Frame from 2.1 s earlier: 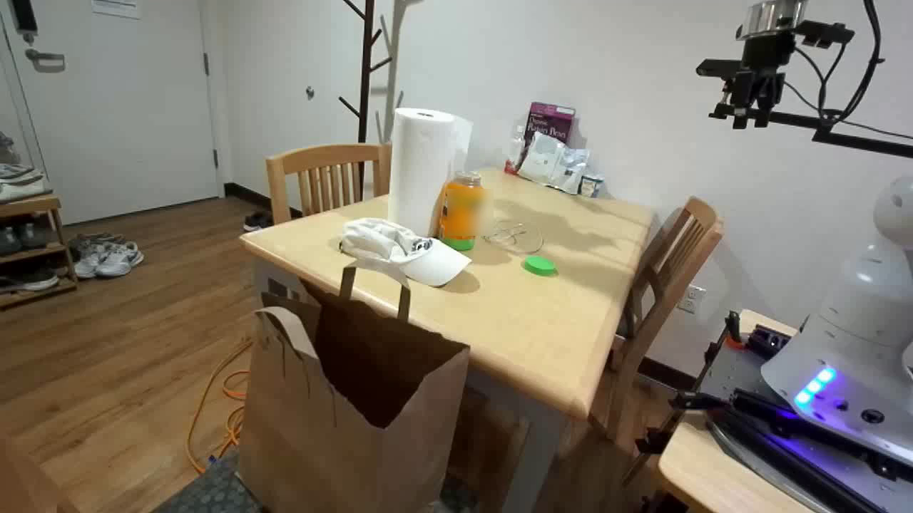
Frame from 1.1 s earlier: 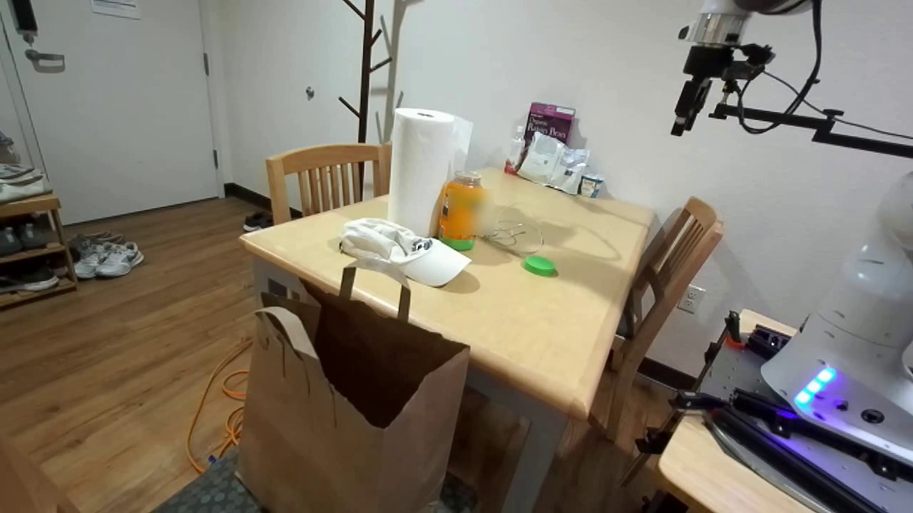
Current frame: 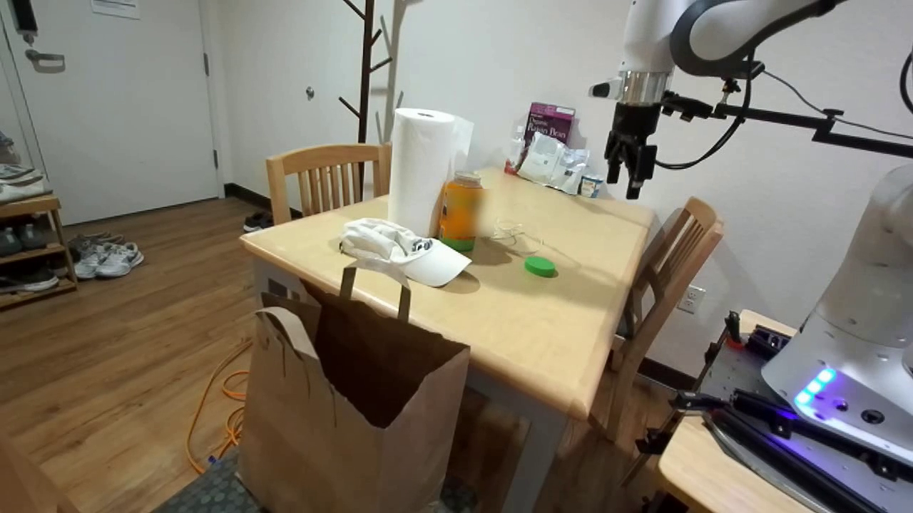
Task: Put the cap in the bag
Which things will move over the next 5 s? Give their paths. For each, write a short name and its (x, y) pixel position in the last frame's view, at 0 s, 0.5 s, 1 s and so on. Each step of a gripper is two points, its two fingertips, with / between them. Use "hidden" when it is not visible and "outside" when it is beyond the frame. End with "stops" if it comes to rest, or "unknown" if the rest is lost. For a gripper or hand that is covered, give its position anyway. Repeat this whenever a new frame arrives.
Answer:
gripper: (614, 182)/(631, 197) (600, 186)/(621, 203) (554, 206)/(579, 232) (535, 200)/(562, 230) (516, 212)/(545, 246) (505, 187)/(533, 223) (487, 206)/(514, 240) (479, 233)/(508, 267) (466, 214)/(493, 249) (468, 250)/(496, 285) (463, 262)/(494, 294)

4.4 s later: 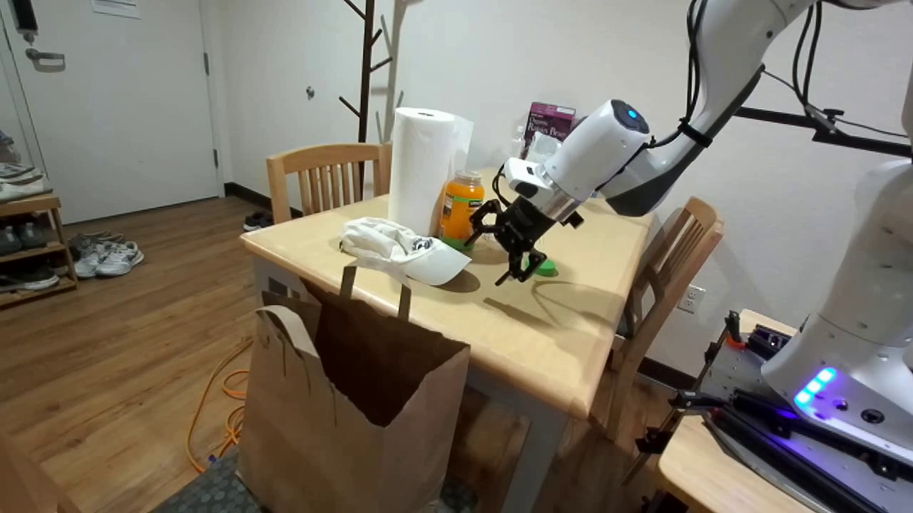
white cap: (404, 252) (404, 252) (404, 252) (404, 252) (403, 252) (398, 249) (386, 242) (357, 225) (340, 206) (322, 184) (303, 179)
gripper: (468, 247)/(496, 282) (464, 260)/(495, 292) (456, 263)/(486, 293) (448, 245)/(475, 275) (448, 249)/(465, 269) (447, 244)/(453, 253) (435, 222)/(437, 226) (392, 170)/(395, 174) (390, 166)/(392, 170) (372, 133)/(374, 138) (347, 106)/(350, 112)

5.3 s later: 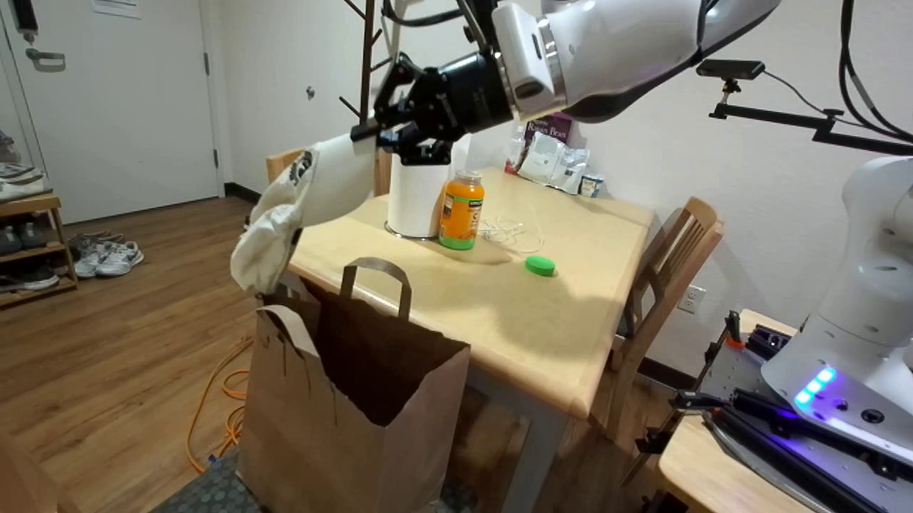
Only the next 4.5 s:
white cap: (301, 201) (330, 236) (338, 213) (400, 269) (423, 301) (445, 332) hidden hidden hidden hidden
gripper: (353, 136)/(357, 142) (383, 170)/(387, 175) (375, 117)/(380, 123) (417, 173)/(424, 177) (453, 202)/(459, 204) (449, 263)/(454, 265) (445, 311)/(462, 316) (426, 286)/(472, 298) (418, 221)/(475, 240) (429, 177)/(482, 199)

